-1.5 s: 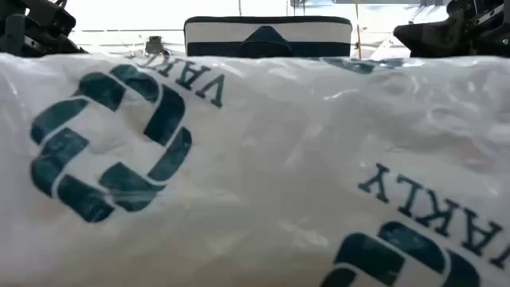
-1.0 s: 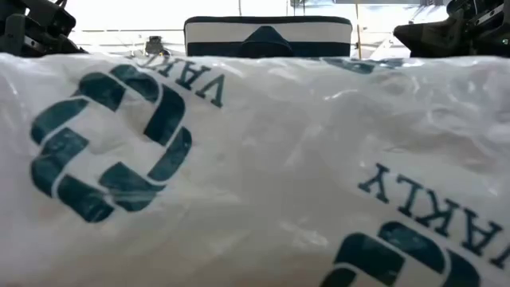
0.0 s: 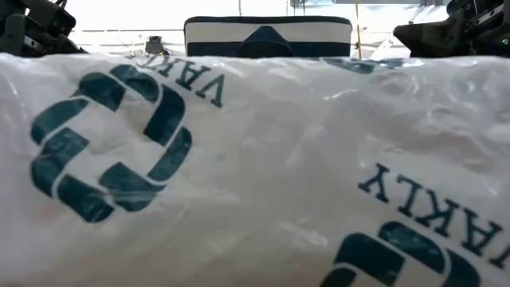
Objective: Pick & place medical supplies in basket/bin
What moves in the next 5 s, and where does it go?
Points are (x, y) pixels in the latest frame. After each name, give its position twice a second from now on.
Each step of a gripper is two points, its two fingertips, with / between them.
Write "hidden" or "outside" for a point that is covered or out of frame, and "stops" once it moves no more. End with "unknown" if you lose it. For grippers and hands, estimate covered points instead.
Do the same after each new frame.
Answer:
left gripper: (100, 61)/(94, 64) (100, 61)/(94, 64) (100, 61)/(94, 64) (100, 61)/(94, 64) (114, 54)/(109, 57) (129, 48)/(124, 50) outside outside outside (228, 94)/(201, 94) outside

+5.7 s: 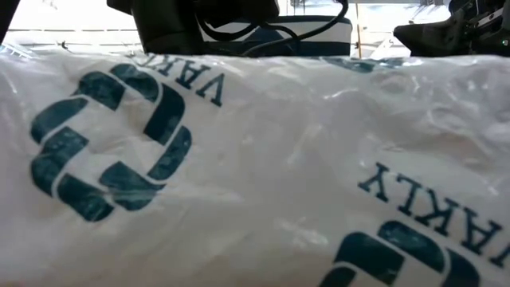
left gripper: outside outside outside (147, 0)/(139, 0) (145, 0)/(136, 3) outside outside (259, 32)/(247, 32) outside outside outside
right gripper: (394, 31)/(397, 30) (394, 31)/(397, 30) (394, 32)/(397, 31) (393, 34)/(396, 33) (392, 40)/(396, 40) (392, 43)/(395, 42) stops

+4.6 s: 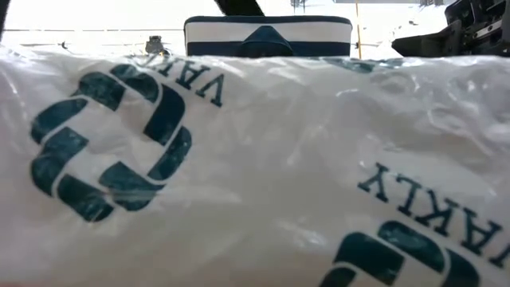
left gripper: outside outside (129, 65)/(121, 67) (120, 70)/(112, 72) stops
right gripper: (391, 45)/(394, 44) (391, 45)/(394, 44) (391, 42)/(394, 42) (379, 41)/(384, 39) (336, 60)/(349, 60) (324, 84)/(342, 84) outside outside outside (327, 84)/(339, 84) (348, 54)/(359, 54)

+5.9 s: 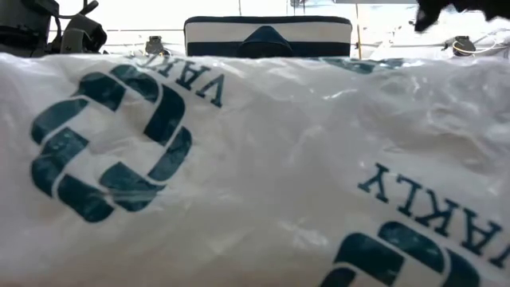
left gripper: (120, 69)/(112, 70) (120, 68)/(112, 69) (120, 67)/(112, 69) (119, 69)/(111, 70) (118, 71)/(110, 72) (118, 72)/(110, 74) (118, 73)/(110, 75) (118, 73)/(110, 75) (127, 70)/(119, 71) (171, 52)/(163, 52) (207, 52)/(178, 58)
right gripper: (386, 0)/(394, 0) (333, 15)/(343, 15) (287, 28)/(299, 28) outside outside (275, 28)/(291, 28) outside (398, 34)/(406, 34) (398, 52)/(402, 52) (397, 54)/(402, 54) (400, 50)/(405, 50)

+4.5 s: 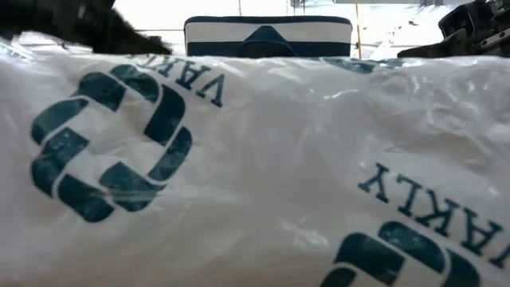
green bandage roll: hidden hidden hidden hidden hidden hidden hidden (167, 11) (122, 24) hidden hidden
left gripper: (171, 52)/(163, 52) (207, 52)/(178, 58) (218, 66)/(175, 72) (203, 96)/(159, 96) (203, 108)/(163, 108) outside (184, 83)/(163, 82) (160, 19)/(151, 13) (120, 33)/(113, 31) outside outside
right gripper: (397, 54)/(402, 54) (400, 50)/(405, 50) (402, 46)/(406, 45) (402, 44)/(406, 43) (402, 44)/(406, 43) (401, 46)/(405, 45) (401, 46)/(405, 46) (401, 48)/(405, 47) (400, 51)/(404, 50) stops

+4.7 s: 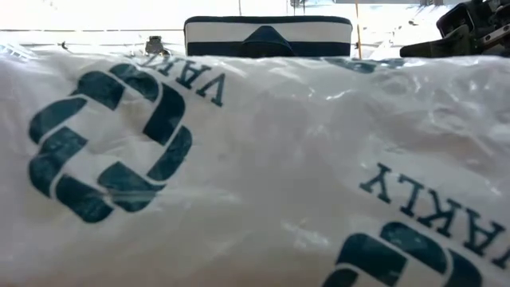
left gripper: outside (247, 28)/(233, 28) (254, 33)/(237, 33) (255, 32)/(231, 32) (251, 28)/(223, 28) outside (145, 53)/(131, 56) (123, 63)/(114, 65) (118, 65)/(110, 67) stops
right gripper: (400, 52)/(404, 51) (400, 52)/(404, 51) (400, 52)/(404, 51) (400, 53)/(404, 52) (400, 53)/(404, 53) (400, 55)/(404, 54) (399, 58)/(404, 57) (396, 17)/(403, 18) (360, 1)/(371, 2) (326, 41)/(335, 41) (320, 73)/(338, 73)

